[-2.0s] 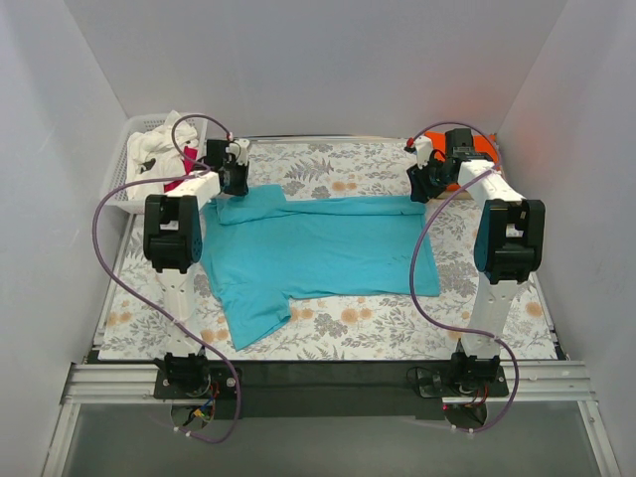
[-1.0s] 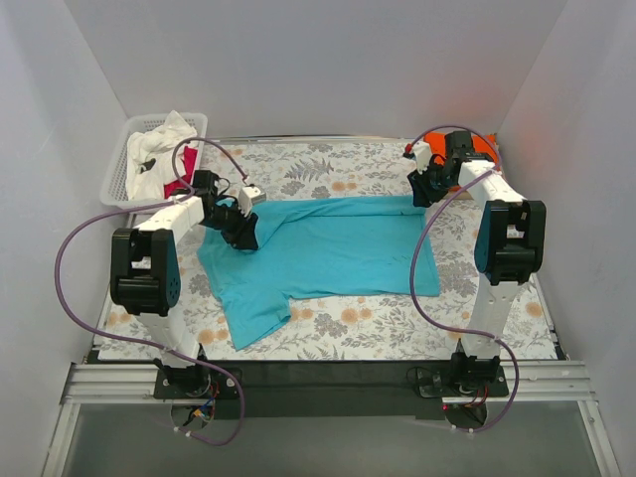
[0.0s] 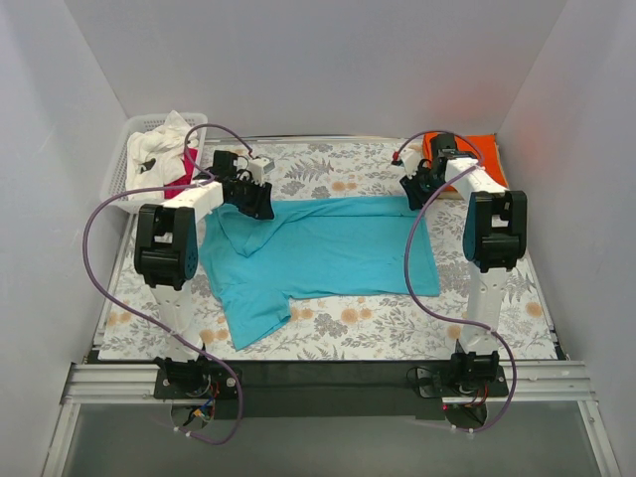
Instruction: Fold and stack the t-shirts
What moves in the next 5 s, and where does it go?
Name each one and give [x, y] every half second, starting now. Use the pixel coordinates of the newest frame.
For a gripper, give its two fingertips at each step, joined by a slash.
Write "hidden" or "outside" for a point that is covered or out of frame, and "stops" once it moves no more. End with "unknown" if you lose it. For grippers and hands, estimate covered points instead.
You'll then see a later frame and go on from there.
robot's left gripper: [266, 213]/[274, 217] [274, 221]/[276, 222] [278, 245]/[280, 246] [277, 237]/[281, 239] [237, 211]/[243, 212] [230, 213]/[239, 214] [231, 206]/[243, 213] [222, 268]/[232, 275] [217, 267]/[228, 275] [215, 267]/[226, 275] [216, 278]/[225, 287]
robot's right gripper: [411, 209]/[415, 204] [415, 211]/[416, 210] [418, 219]/[418, 218] [417, 222]/[421, 216] [404, 195]/[408, 191] [400, 199]/[406, 193] [405, 201]/[416, 188] [414, 279]/[420, 267] [420, 297]/[426, 283] [425, 289]/[427, 285] [425, 286]/[426, 285]

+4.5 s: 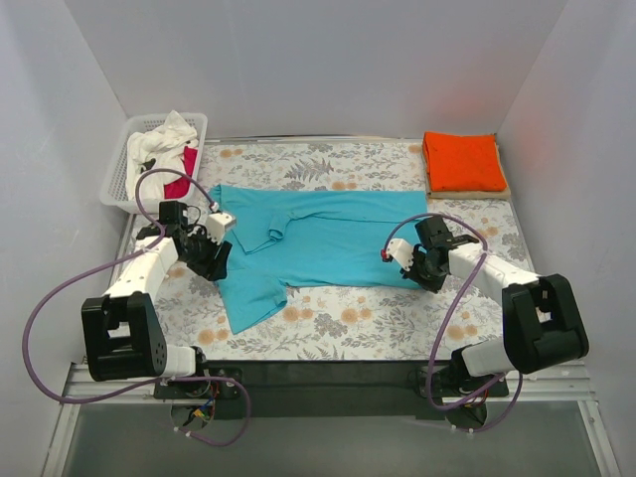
teal t-shirt: [309, 244] [309, 244] [310, 244] [311, 236] [311, 232] [310, 230] stops
robot's left gripper: [214, 267]/[226, 276] [216, 278]/[225, 286] [217, 290]/[219, 292] [209, 253]/[211, 254] [214, 230]/[216, 231] [215, 230]/[218, 231] [208, 227]/[218, 231] [234, 265]/[245, 271] [238, 268]/[240, 269] [244, 220]/[246, 221] [250, 196]/[252, 197]
robot's right gripper: [426, 288]/[427, 286] [425, 286]/[426, 285] [427, 287]/[427, 285] [431, 259]/[432, 257] [424, 232]/[425, 231] [416, 228]/[419, 222] [419, 213]/[427, 201] [413, 233]/[420, 226] [413, 237]/[419, 231] stops

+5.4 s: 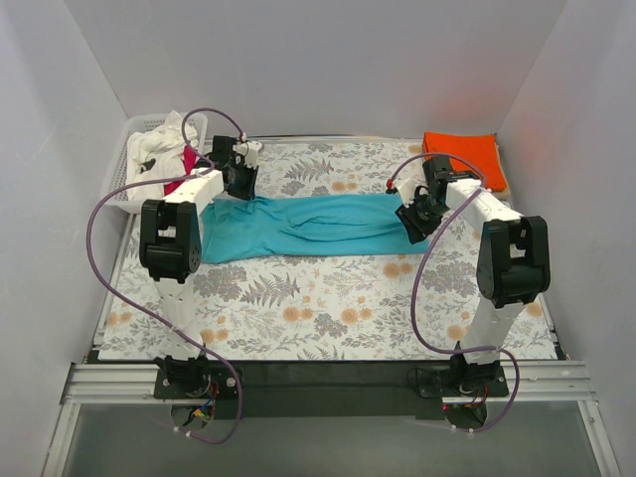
teal t-shirt: [311, 227] [311, 227] [311, 227] [311, 227] [311, 227] [311, 226] [311, 226] [313, 232] [316, 241] stops
robot's left gripper: [251, 196]/[255, 197] [280, 194]/[288, 204] [303, 226]/[307, 237] [302, 233]/[304, 240] [302, 235]/[303, 237] [298, 218]/[299, 220] [273, 201]/[280, 207] [233, 246]/[241, 250] [223, 256]/[233, 259] [246, 217]/[259, 222] [250, 216]/[255, 217]
robot's right gripper: [411, 242]/[418, 235] [411, 245]/[417, 239] [410, 251]/[415, 246] [410, 252]/[415, 248] [411, 252]/[416, 248] [412, 252]/[417, 248] [410, 235]/[415, 231] [411, 244]/[416, 240] [418, 259]/[424, 253] [412, 251]/[420, 243] [412, 251]/[420, 243]

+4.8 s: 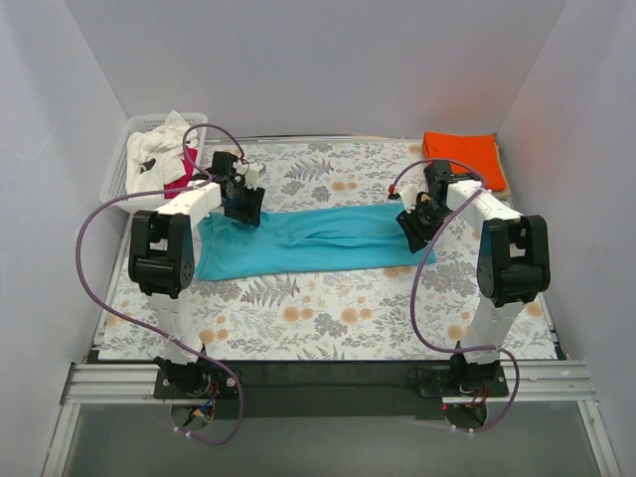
teal t-shirt: [316, 241] [316, 241] [316, 241] [316, 241] [316, 241] [316, 242] [320, 251] [325, 252] [323, 252] [319, 259] [314, 257]
robot's left gripper: [247, 220]/[259, 224] [251, 217]/[253, 218] [248, 220]/[250, 221] [248, 256]/[250, 258] [254, 244]/[260, 249] [249, 254]/[257, 256] [236, 252]/[244, 252] [267, 182]/[274, 184] [265, 186]/[273, 187] [274, 198]/[282, 198] [290, 208]/[296, 209]
robot's right gripper: [412, 251]/[420, 244] [413, 250]/[419, 244] [413, 250]/[420, 244] [413, 251]/[419, 244] [411, 248]/[418, 242] [399, 231]/[406, 226] [403, 279]/[408, 273] [391, 283]/[394, 275] [388, 287]/[391, 281] [353, 330]/[353, 323] [365, 299]/[370, 284]

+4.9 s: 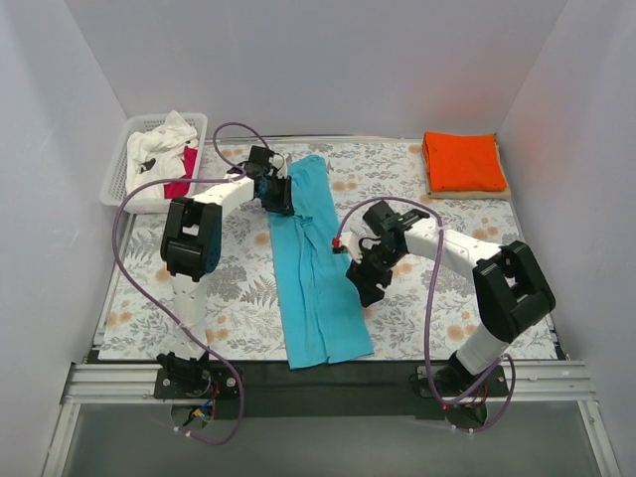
teal t-shirt: [315, 264] [311, 227] [309, 225] [309, 225] [309, 225] [309, 225] [309, 224] [309, 220] [309, 216] [309, 206] [308, 198]
robot's left gripper: [287, 213]/[293, 213] [296, 178]/[303, 178] [280, 170]/[294, 176] [274, 284]/[279, 300] [273, 301]/[274, 318] [278, 302]/[278, 317] [281, 306]/[280, 310] [281, 307]/[281, 311] [281, 269]/[281, 272] [281, 227]/[282, 230] [280, 199]/[281, 202]
robot's right gripper: [362, 305]/[366, 290] [369, 278]/[376, 266] [365, 263]/[371, 248] [350, 302]/[352, 288] [354, 318]/[352, 301] [347, 316]/[345, 306] [343, 311]/[343, 309] [346, 310]/[346, 308] [344, 270]/[344, 269] [343, 230]/[343, 228] [336, 200]/[336, 199]

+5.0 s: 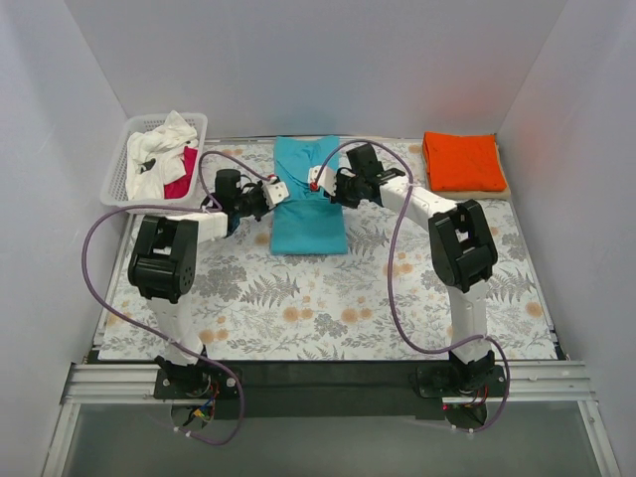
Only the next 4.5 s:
teal t-shirt: [308, 198] [307, 196] [307, 194] [306, 192] [306, 192] [306, 192] [306, 192] [305, 197] [303, 224] [303, 250]
robot's left gripper: [280, 199]/[281, 201] [280, 193]/[281, 196] [278, 186]/[279, 188] [270, 181]/[279, 196] [269, 211]/[274, 226] [275, 237]/[278, 251] [276, 236]/[278, 248] [277, 242]/[277, 245] [281, 271]/[281, 274] [273, 307]/[273, 311]
robot's right gripper: [336, 200]/[336, 199] [337, 197]/[338, 195] [333, 185]/[333, 184] [337, 192]/[340, 180] [341, 218]/[344, 197] [338, 241]/[338, 226] [337, 250]/[336, 237] [336, 242]/[336, 240] [344, 260]/[344, 258] [349, 300]/[349, 298]

